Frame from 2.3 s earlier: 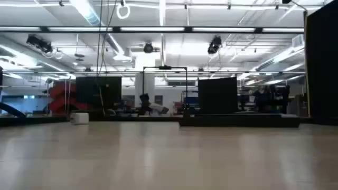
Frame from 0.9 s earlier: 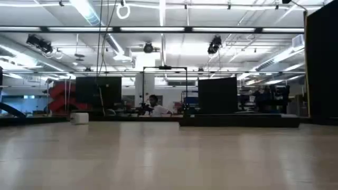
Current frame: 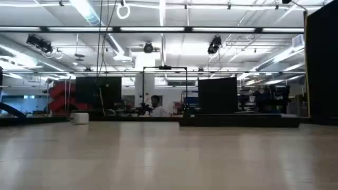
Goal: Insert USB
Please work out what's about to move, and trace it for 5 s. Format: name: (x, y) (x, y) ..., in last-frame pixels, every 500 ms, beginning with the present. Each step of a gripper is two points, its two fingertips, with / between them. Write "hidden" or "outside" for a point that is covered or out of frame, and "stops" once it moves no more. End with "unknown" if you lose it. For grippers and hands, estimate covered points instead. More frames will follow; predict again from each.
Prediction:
left gripper: outside outside outside outside outside (106, 45)/(104, 43) (99, 71)/(96, 69) (93, 105)/(86, 102) (87, 115)/(76, 112) (79, 115)/(66, 112) (79, 118)/(68, 116)

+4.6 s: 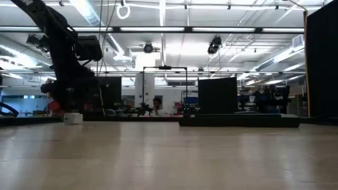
white USB wall charger: (73, 118) (77, 116) (95, 106) (115, 50) (120, 18) (131, 17) (144, 22) (156, 18) (168, 20) (173, 24) (172, 26)
left gripper: (81, 113)/(68, 111) (82, 117)/(71, 114) (97, 111)/(90, 109) (120, 52)/(115, 49) (125, 17)/(121, 18) (137, 17)/(132, 17) (151, 24)/(146, 22) (164, 18)/(159, 19) (177, 20)/(172, 20) (180, 25)/(174, 23) (176, 28)/(171, 25)
right gripper: outside outside outside outside outside outside (207, 32)/(206, 37) (182, 16)/(181, 27) (170, 7)/(169, 22) (169, 7)/(168, 21) (167, 11)/(167, 19)

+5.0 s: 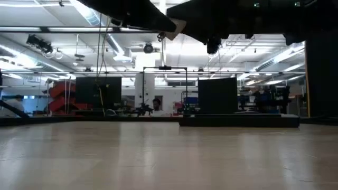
white USB wall charger: (172, 26) (172, 13) (172, 5) (172, 5) (173, 5) (173, 5) hidden hidden hidden hidden hidden
left gripper: (176, 28)/(171, 25) (173, 22)/(168, 12) (170, 15)/(167, 9) (169, 8)/(170, 22) (175, 14)/(172, 5) (174, 16)/(170, 5) outside outside outside outside outside
right gripper: (167, 11)/(167, 19) (173, 4)/(171, 15) (176, 0)/(173, 13) (176, 0)/(172, 13) (176, 0)/(173, 15) (176, 0)/(173, 16) (180, 0)/(179, 7) (182, 0)/(185, 0) outside outside outside

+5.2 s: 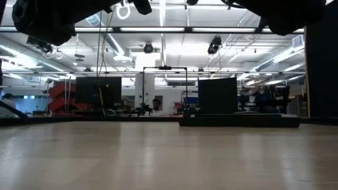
white USB wall charger: hidden hidden hidden hidden hidden (167, 8) (169, 15) (170, 14) (170, 13) (171, 12) (172, 24)
right gripper: outside outside outside outside outside (158, 0)/(155, 2) (161, 1)/(156, 7) (161, 0)/(156, 6) (162, 0)/(156, 5) (162, 0)/(156, 4) (161, 9)/(157, 17)

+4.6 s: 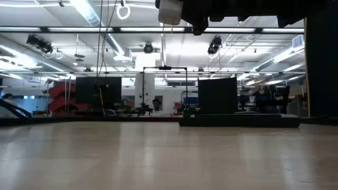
white USB wall charger: (171, 12) (173, 27) (173, 29) (175, 7) (189, 6) (188, 13) (188, 14) (187, 21) (187, 44) (194, 88) (199, 122)
left gripper: outside outside (104, 110)/(101, 107) (145, 69)/(144, 63) (189, 38)/(192, 25) (196, 8)/(193, 27) (197, 7)/(193, 25) (196, 18)/(191, 24) (194, 47)/(188, 45) (195, 97)/(191, 93) (199, 129)/(196, 124)
right gripper: (162, 0)/(156, 4) (161, 12)/(157, 20) (160, 15)/(158, 23) (167, 0)/(163, 1) (182, 0)/(178, 1) (182, 0)/(178, 6) (181, 0)/(178, 7) (178, 0)/(179, 6) (179, 1)/(183, 0) outside outside

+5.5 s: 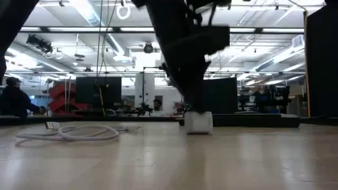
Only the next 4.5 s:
left gripper: (201, 113)/(197, 110) (147, 89)/(144, 86) (94, 65)/(91, 61) (60, 93)/(56, 90) (55, 110)/(50, 108) (97, 79)/(94, 72) (139, 19)/(139, 25) (138, 8)/(137, 15) outside (77, 45)/(74, 42)

